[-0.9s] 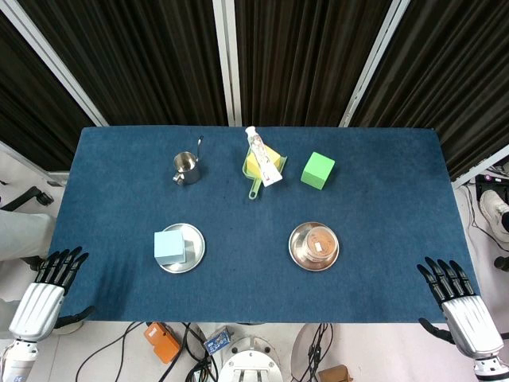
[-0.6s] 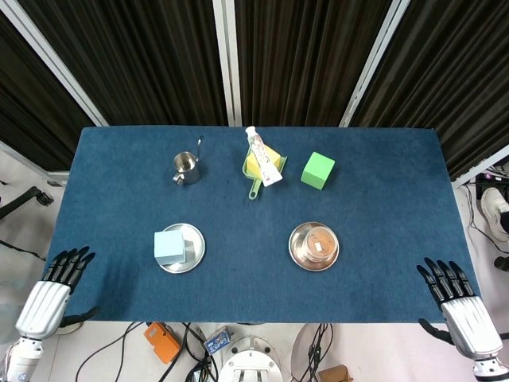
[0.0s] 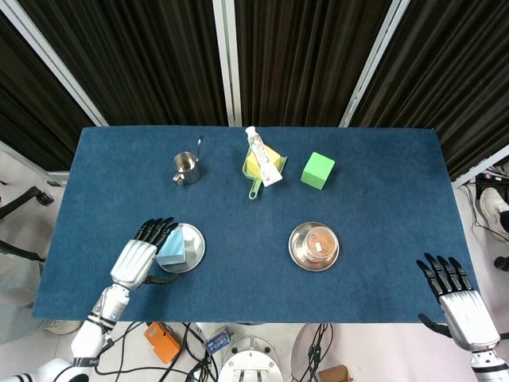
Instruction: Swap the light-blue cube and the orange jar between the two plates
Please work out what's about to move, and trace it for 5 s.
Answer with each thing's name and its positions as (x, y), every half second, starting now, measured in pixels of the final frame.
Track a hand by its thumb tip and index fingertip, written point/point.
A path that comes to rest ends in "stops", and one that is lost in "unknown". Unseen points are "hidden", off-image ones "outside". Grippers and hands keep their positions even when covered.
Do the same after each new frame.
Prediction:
light-blue cube: (169, 247) (173, 250) (222, 233) (237, 213) stops
orange jar: (320, 244) (320, 244) (320, 244) (320, 244) (320, 244) (320, 244) (320, 245) (298, 253) (258, 265) (250, 265) (250, 264)
left robot hand: (177, 276)/(177, 224) (186, 262)/(185, 237) (232, 242)/(234, 218) (247, 225)/(252, 197) (243, 250)/(257, 200) (153, 278)/(157, 223) (138, 282)/(138, 227) (126, 283)/(122, 228) (121, 281)/(116, 226) (119, 280)/(113, 225) (115, 276)/(108, 220)
right robot hand: (419, 315)/(417, 261) (422, 315)/(422, 260) (423, 316)/(422, 260) (424, 310)/(425, 254) (393, 300)/(384, 246) (333, 272)/(313, 224) (322, 265)/(309, 228) (299, 270)/(282, 239) (261, 283)/(239, 250) (252, 277)/(229, 230) (242, 241)/(223, 193)

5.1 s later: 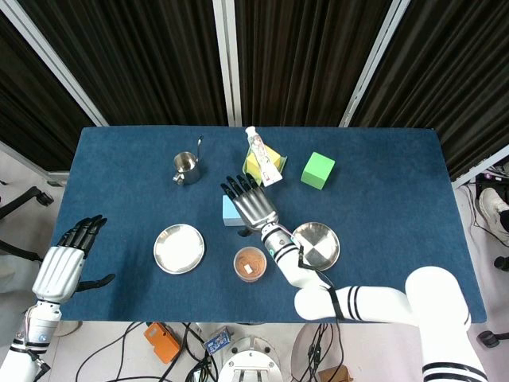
light-blue cube: (236, 210) (236, 212) (249, 210) (310, 229) (313, 238) stops
orange jar: (250, 264) (250, 264) (250, 264) (250, 264) (250, 264) (250, 264) (250, 264) (248, 262) (231, 252) (183, 238) (183, 243)
left robot hand: (114, 275)/(107, 219) (111, 275)/(102, 219) (112, 279)/(104, 222) (123, 280)/(119, 224) (125, 281)/(122, 225) (167, 296)/(176, 240) (235, 295)/(253, 246) (247, 284)/(260, 243) (228, 272)/(240, 232) (187, 257)/(189, 218) (182, 268)/(190, 219)
right robot hand: (239, 233)/(222, 185) (235, 228)/(224, 197) (248, 227)/(236, 193) (309, 245)/(299, 213) (320, 263)/(299, 219) (349, 271)/(342, 216) (404, 299)/(414, 243) (411, 298)/(420, 241) (411, 299)/(420, 241) (408, 302)/(418, 244) (407, 306)/(414, 247)

